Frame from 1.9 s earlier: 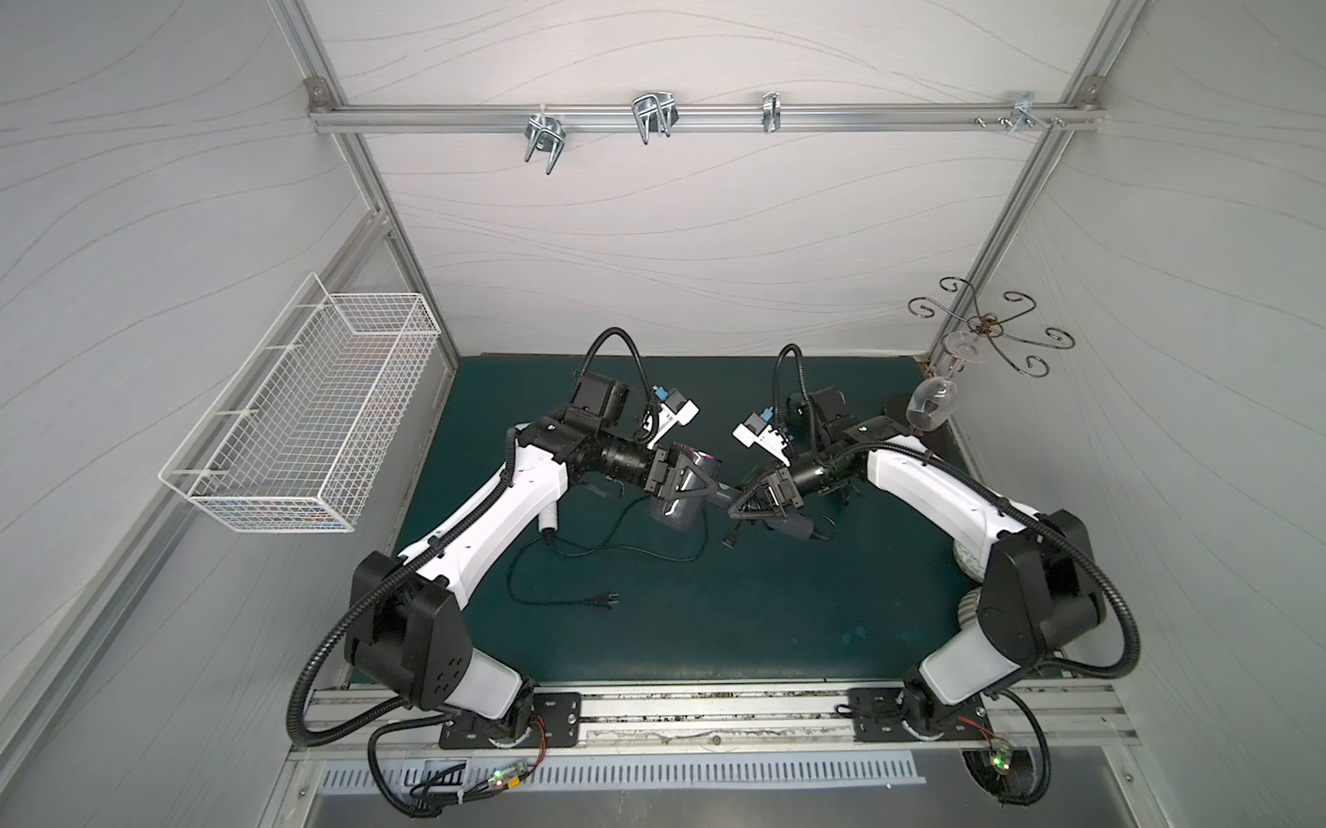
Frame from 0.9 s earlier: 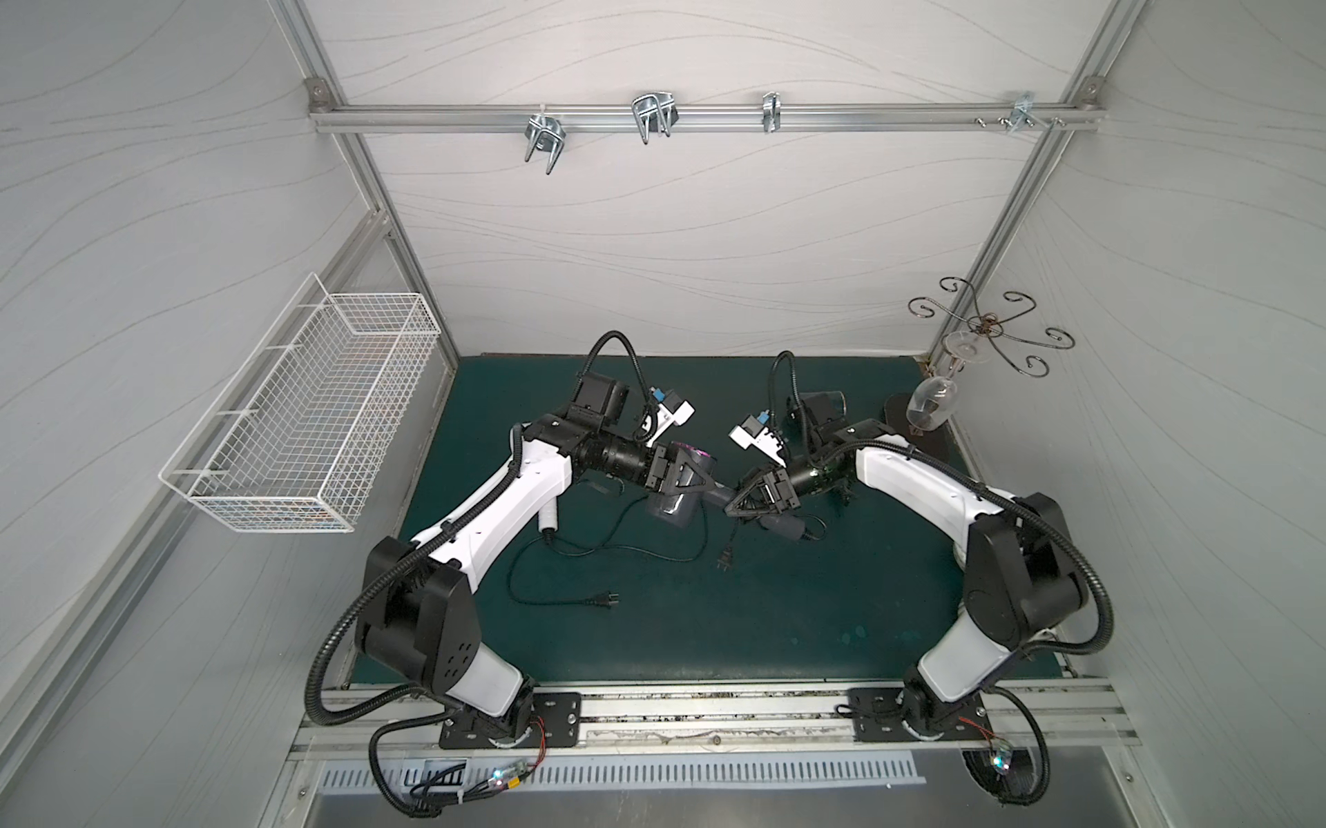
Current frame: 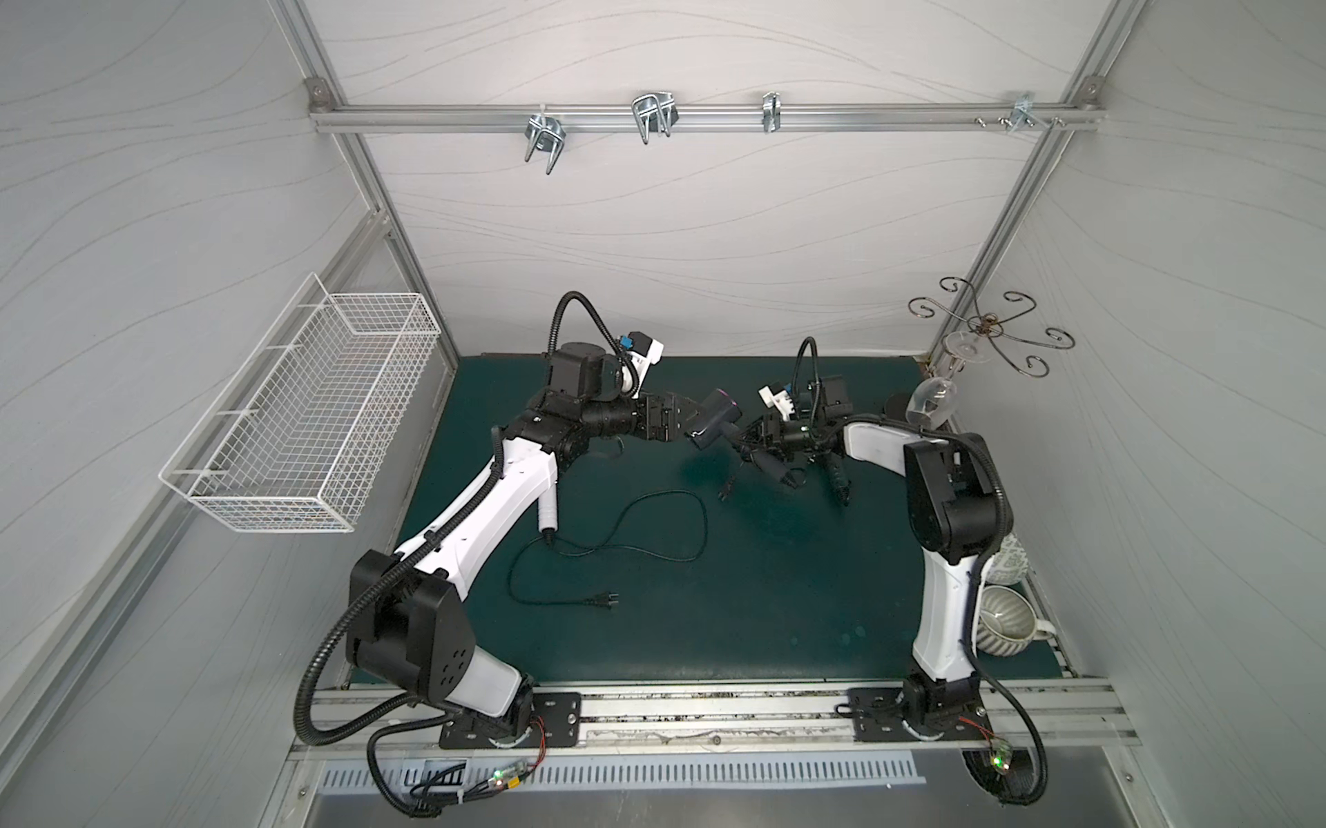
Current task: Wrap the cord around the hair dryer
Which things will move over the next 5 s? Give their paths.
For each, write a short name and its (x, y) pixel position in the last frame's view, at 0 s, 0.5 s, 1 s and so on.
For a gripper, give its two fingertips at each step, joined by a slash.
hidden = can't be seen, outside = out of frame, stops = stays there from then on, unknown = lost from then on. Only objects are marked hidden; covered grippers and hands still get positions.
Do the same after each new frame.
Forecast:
dark grey hair dryer: (742, 439) (736, 460) (740, 470) stops
left gripper: (698, 412)/(696, 428) (694, 420)/(692, 437) (694, 428)/(692, 440) (675, 434)/(673, 446) (627, 443)/(624, 454) (576, 457)/(569, 472) (561, 451)/(549, 468) (565, 469)/(542, 479) (565, 474)/(540, 481) (564, 479)/(537, 484) (575, 474)/(549, 478)
right gripper: (744, 437)/(750, 453) (742, 460)/(750, 474) (750, 469)/(758, 484) (754, 464)/(762, 480) (734, 457)/(743, 471) (729, 462)/(737, 477) (728, 467)/(736, 481) (732, 470)/(740, 482) stops

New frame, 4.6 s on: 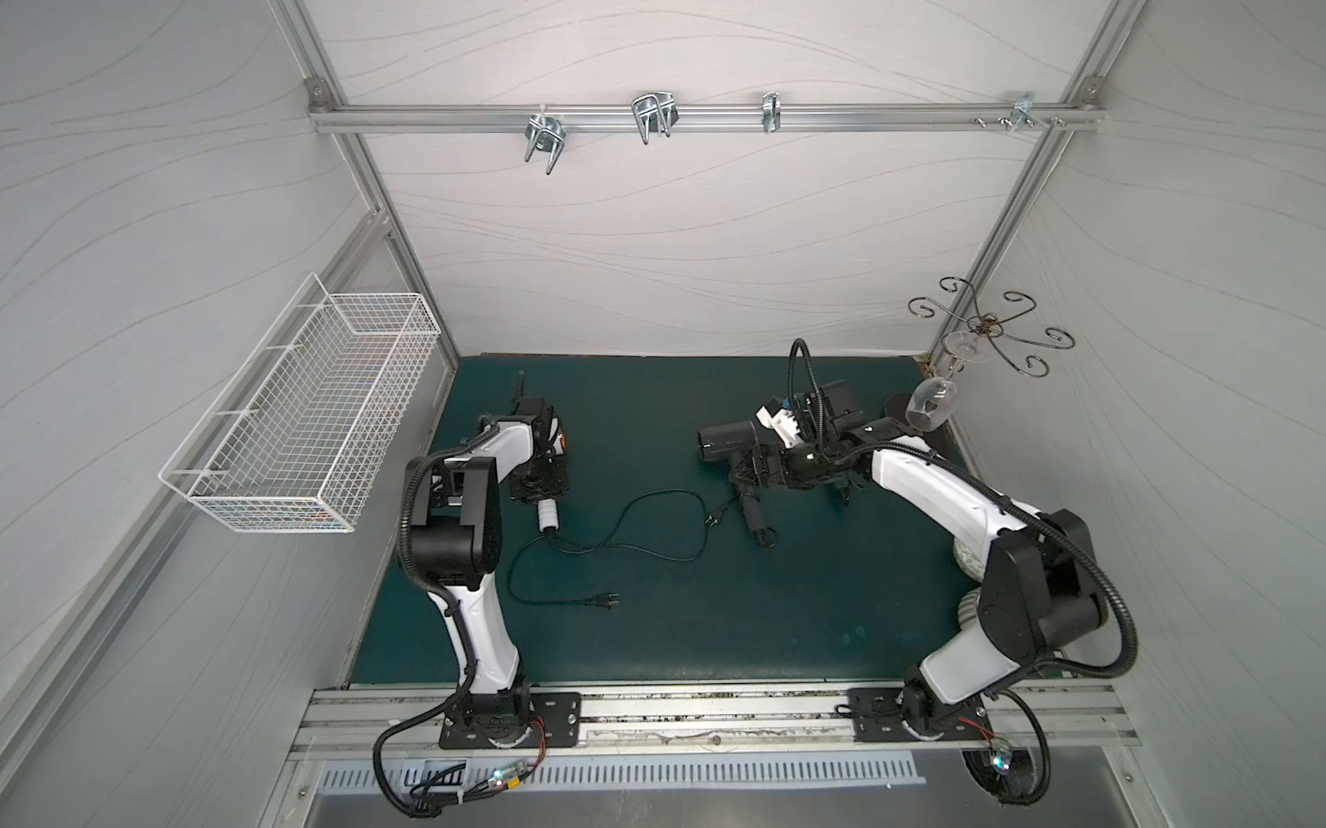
white hair dryer: (543, 468) (559, 449) (600, 424) (651, 416) (669, 408) (676, 412) (679, 417) stops
left gripper: (564, 480)/(537, 484) (578, 470)/(552, 473) (613, 457)/(589, 460) (659, 455)/(637, 457) (678, 449)/(655, 453) (683, 455)/(661, 459) (687, 460)/(665, 464) (688, 463)/(666, 467) (691, 467)/(670, 468) (694, 464)/(675, 462) (690, 454)/(675, 446)
right gripper: (736, 470)/(744, 482) (740, 464)/(748, 478) (729, 450)/(734, 465) (698, 436)/(703, 450) (683, 429)/(689, 442) stops

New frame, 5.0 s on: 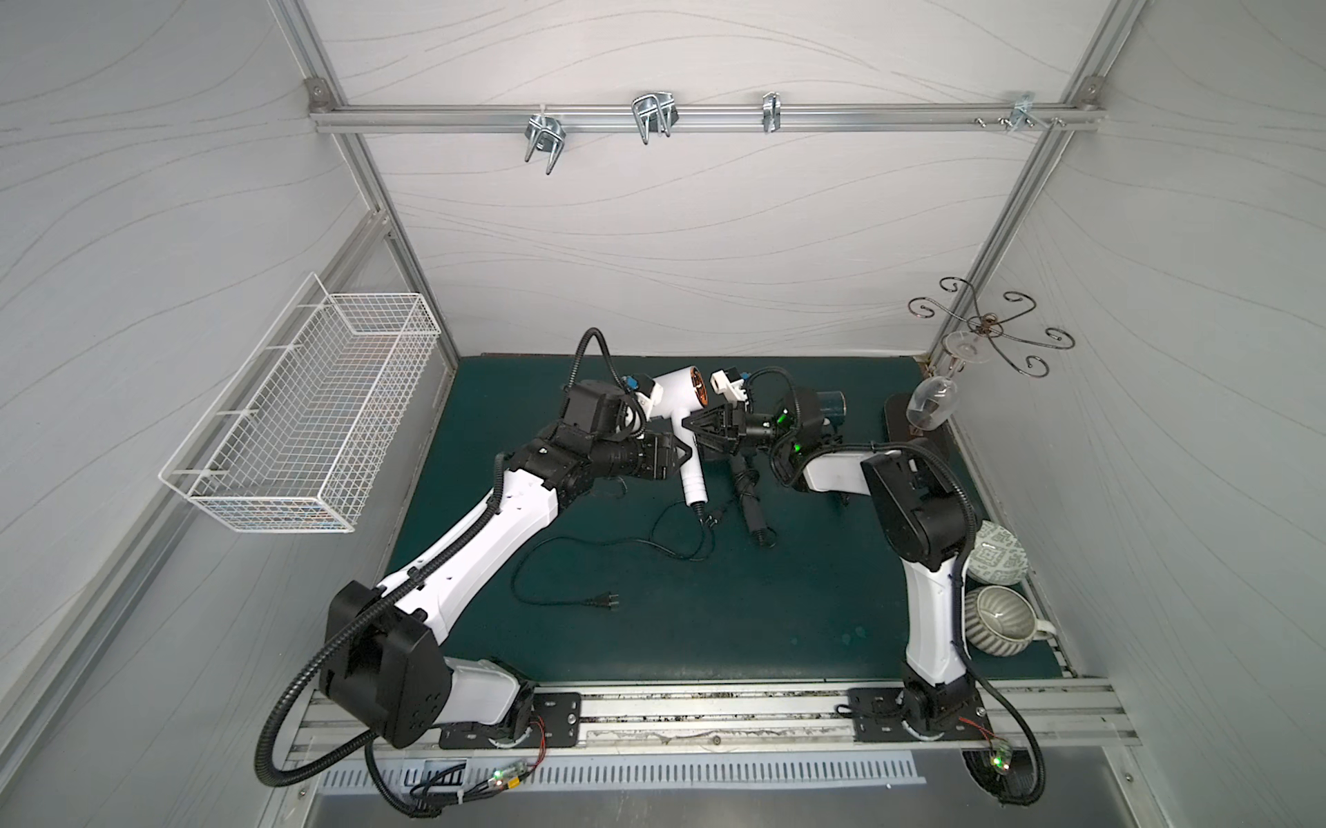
white hair dryer: (684, 420) (695, 412) (690, 421) (673, 435) (672, 436) (678, 431) (697, 445) (718, 471) (706, 472) (675, 456) (669, 452)
black power cord: (617, 553) (627, 554) (632, 557) (632, 563) (636, 569) (647, 560) (666, 549) (698, 553) (718, 562) stops
left gripper: (690, 453)/(675, 445) (635, 386)/(630, 402) (637, 374)/(630, 386) (644, 393)/(636, 405) (648, 405)/(640, 415) (647, 408)/(641, 419) (665, 435)/(658, 445) (688, 464)/(680, 473) (683, 464)/(676, 472) (660, 451)/(653, 459) (655, 446)/(649, 454)
right gripper: (684, 420)/(690, 433) (704, 413)/(711, 424) (698, 421)/(706, 430) (682, 435)/(690, 443) (679, 436)/(688, 444) (685, 429)/(693, 438) (687, 422)/(697, 435) (689, 415)/(699, 427) (697, 400)/(705, 408) (707, 378)/(715, 386) (701, 425)/(710, 435)

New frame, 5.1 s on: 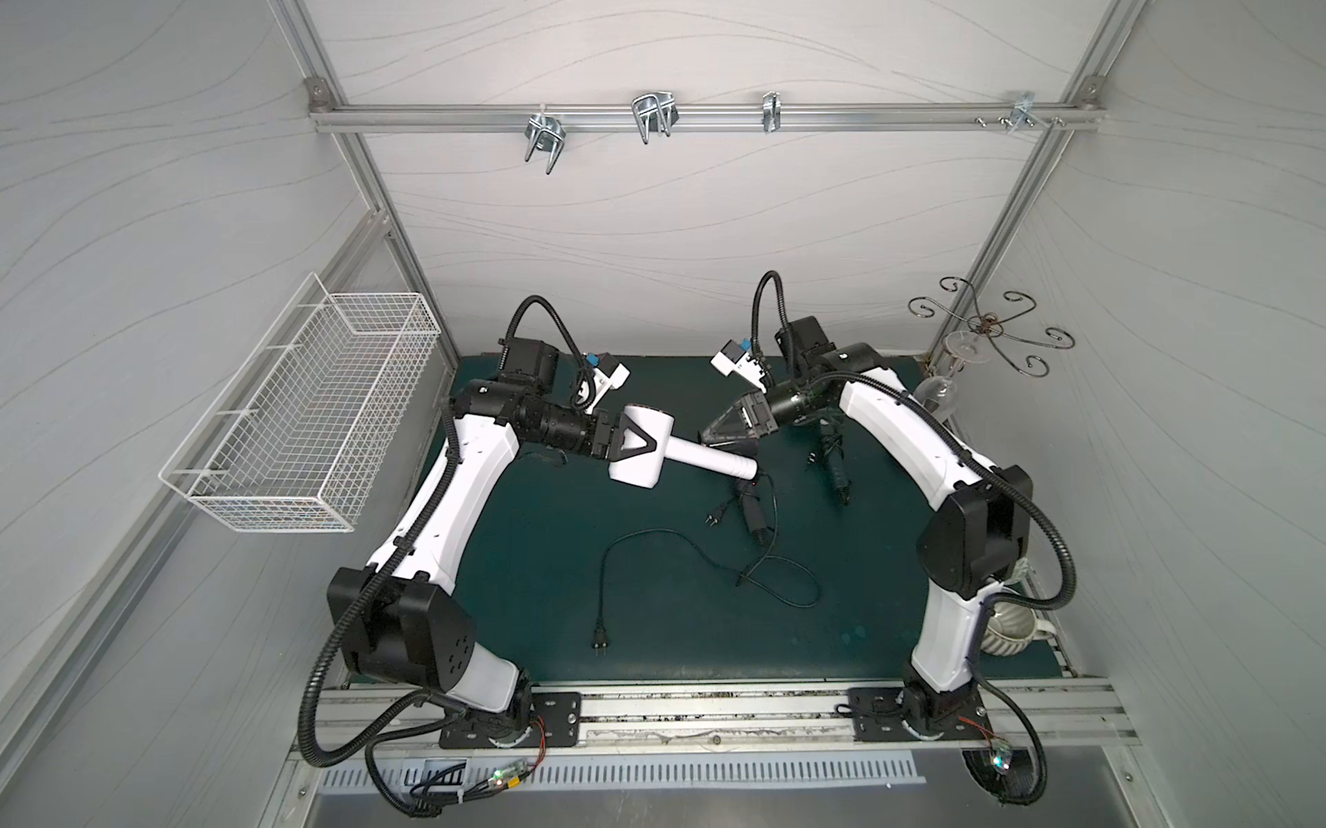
white hair dryer: (669, 451) (671, 453) (675, 457) (683, 469) (683, 486) (685, 491) (678, 477) (637, 455) (598, 437) (592, 438) (587, 440)
black power cord: (715, 561) (713, 565) (713, 567) (713, 572) (713, 575) (713, 575) (713, 569) (703, 555) (693, 542) (687, 539) (682, 536)
left gripper: (655, 445)/(649, 453) (659, 445)/(653, 455) (659, 449)/(653, 460) (666, 458)/(659, 467) (683, 480)/(669, 485) (690, 486)/(673, 491) (683, 477)/(667, 482) (650, 453)/(635, 463) (616, 433)/(604, 445) (612, 435)/(598, 448) (607, 437)/(593, 450)
right gripper: (700, 433)/(709, 443) (706, 489)/(717, 480) (700, 489)/(713, 480) (708, 505)/(720, 494) (711, 521)/(723, 507) (714, 522)/(726, 508) (725, 459)/(734, 466) (734, 454)/(744, 467) (739, 471)/(750, 483) (727, 496)/(738, 506) (714, 522)/(726, 530)

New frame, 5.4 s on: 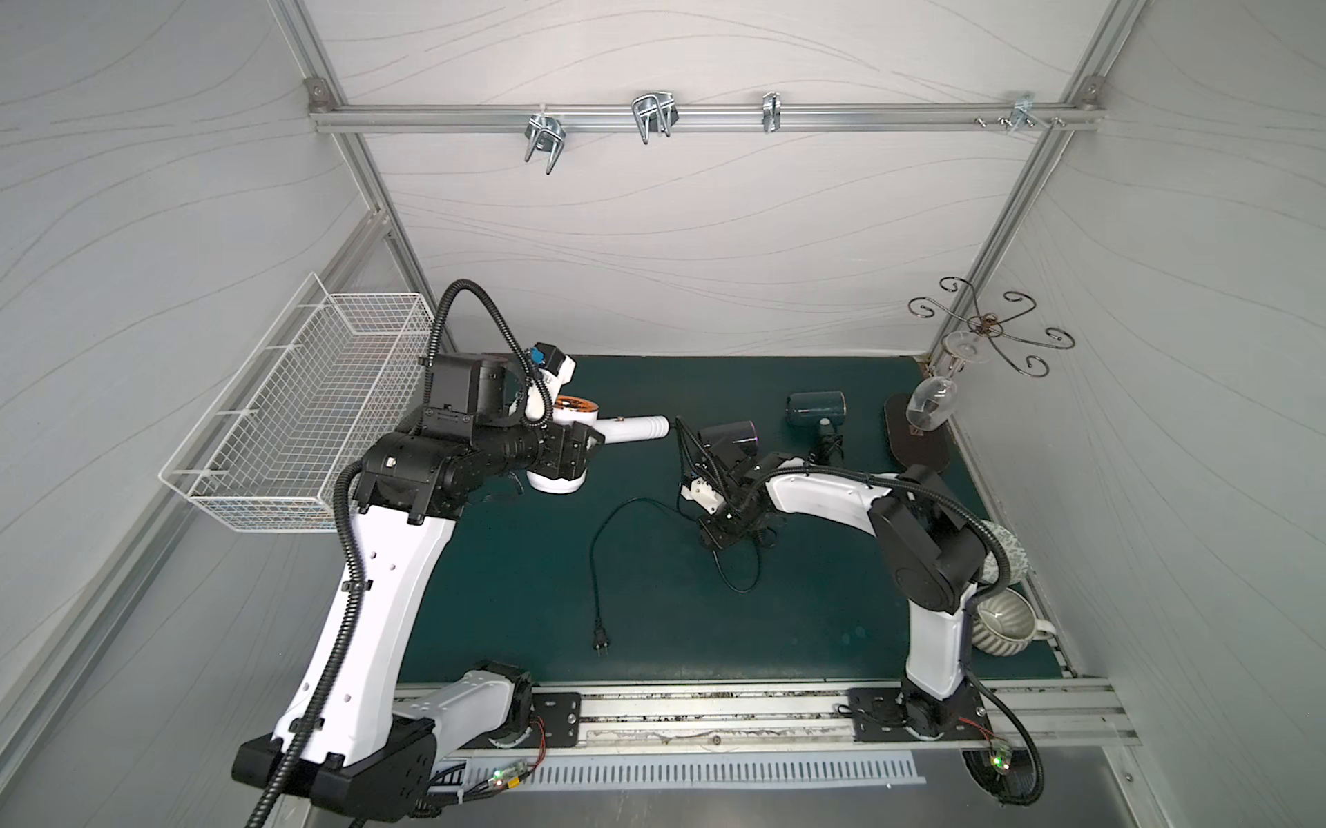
white hair dryer: (582, 441) (572, 442) (561, 444) (551, 445) (538, 411) (525, 378) (529, 362) (540, 356) (548, 351) stops
black power cord: (677, 534) (691, 497) (704, 460) (717, 422) (681, 431) (646, 440) (627, 439) (625, 434) stops
left gripper: (603, 439)/(588, 451) (593, 440)/(578, 453) (584, 442)/(568, 455) (574, 443)/(557, 457) (560, 412)/(543, 427) (546, 381)/(528, 397) (547, 367)/(528, 384) (557, 361)/(539, 379) (565, 356)/(547, 374) stops
right gripper: (704, 542)/(717, 549) (731, 491)/(741, 498) (757, 440)/(765, 448) (783, 389)/(789, 397) (756, 440)/(766, 450) (728, 491)/(743, 503) (692, 511)/(709, 521) (674, 504)/(691, 512) (675, 494)/(690, 501) (676, 490)/(688, 495) (679, 482)/(687, 486)

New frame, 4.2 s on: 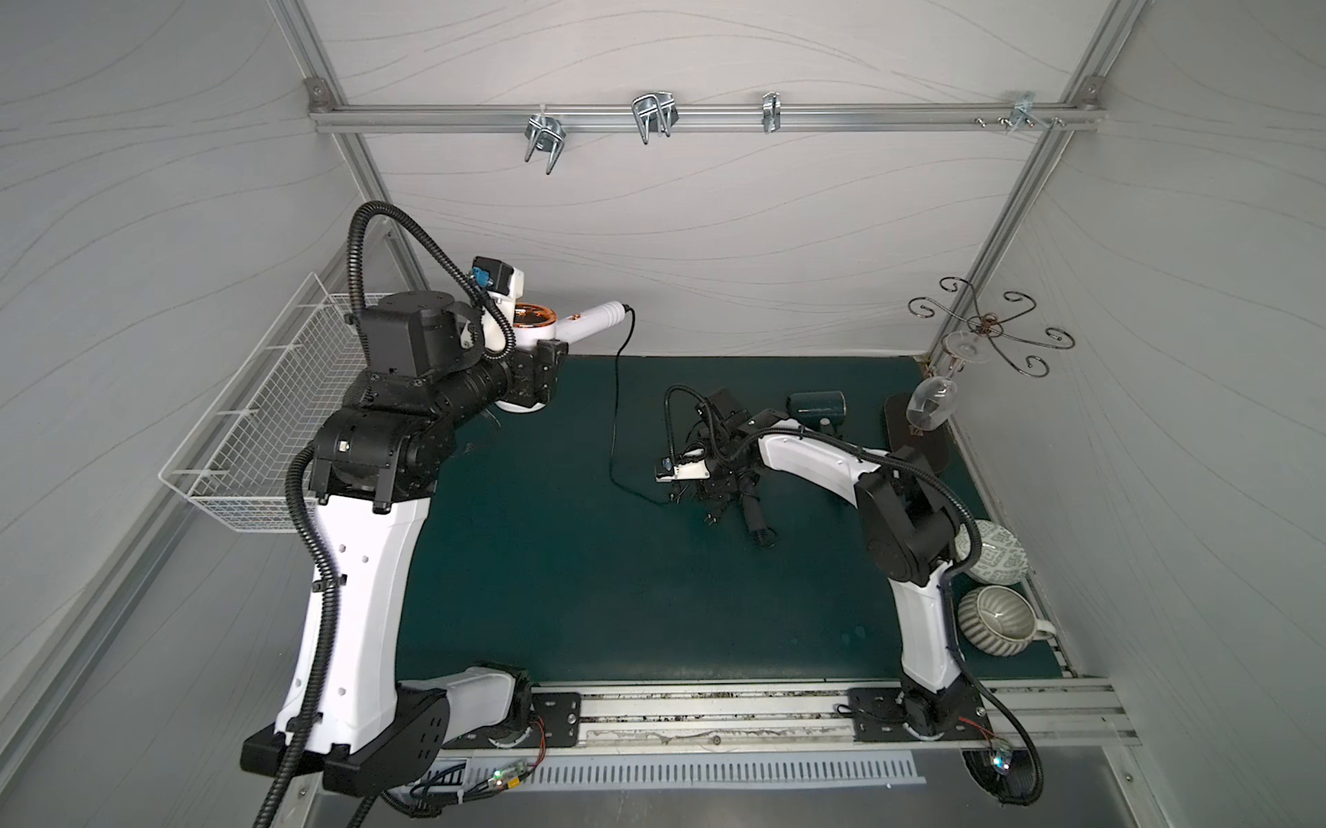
white hair dryer: (551, 350) (551, 350) (553, 360) (564, 381) (595, 426) (622, 462) (644, 493) (680, 497) (673, 446) (655, 393) (624, 372)
black power cord: (630, 428) (630, 425) (632, 433) (649, 445) (673, 470) (702, 470) (717, 486) (733, 505) (741, 474) (754, 445) (704, 416)
left gripper: (568, 354)/(549, 373) (568, 354)/(549, 373) (572, 364)/(553, 381) (584, 377)/(568, 393) (609, 428)/(593, 441) (630, 462)/(615, 472) (651, 491)/(636, 499) (677, 499)/(661, 507) (668, 451)/(654, 461) (651, 397)/(638, 410) (629, 374)/(617, 390)
right gripper: (675, 491)/(690, 497) (677, 489)/(686, 493) (680, 476)/(688, 480) (696, 449)/(704, 453) (706, 414)/(715, 418) (719, 391)/(725, 397) (713, 364)/(719, 371) (698, 360)/(704, 366) (731, 403)/(737, 409) (733, 460)/(740, 466) (718, 504)/(724, 510)

